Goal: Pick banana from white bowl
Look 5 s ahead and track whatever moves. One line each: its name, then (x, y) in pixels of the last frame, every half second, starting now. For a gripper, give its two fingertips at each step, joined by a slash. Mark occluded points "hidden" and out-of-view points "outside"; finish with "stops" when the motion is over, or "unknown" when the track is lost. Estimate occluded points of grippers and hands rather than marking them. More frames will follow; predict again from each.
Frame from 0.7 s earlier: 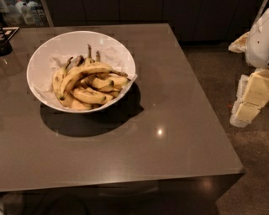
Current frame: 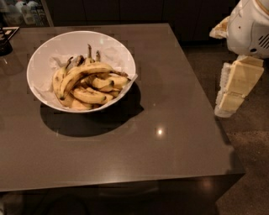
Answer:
white robot gripper with beige fingers: (222, 115)/(211, 35) (209, 112)/(193, 33) (197, 109)/(175, 31) (175, 102)/(148, 30) (136, 87)/(100, 31) (130, 87)/(98, 33) (122, 85)/(94, 39) (112, 81)/(90, 48) (102, 78)/(86, 57) (97, 80)/(84, 62) (95, 79)/(85, 65)

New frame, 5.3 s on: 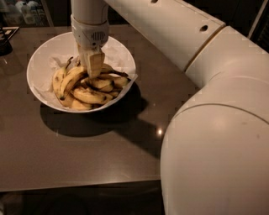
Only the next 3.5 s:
long spotted yellow banana: (86, 73) (86, 73) (87, 72) (92, 71) (97, 71) (105, 74) (119, 80) (128, 84)
white robot gripper with beige fingers: (93, 78)/(85, 67) (93, 77)/(85, 66) (92, 75)/(84, 63) (97, 74)/(88, 60) (100, 75)/(91, 59) (106, 78)/(97, 62) (117, 86)/(107, 68) (124, 90)/(115, 72)

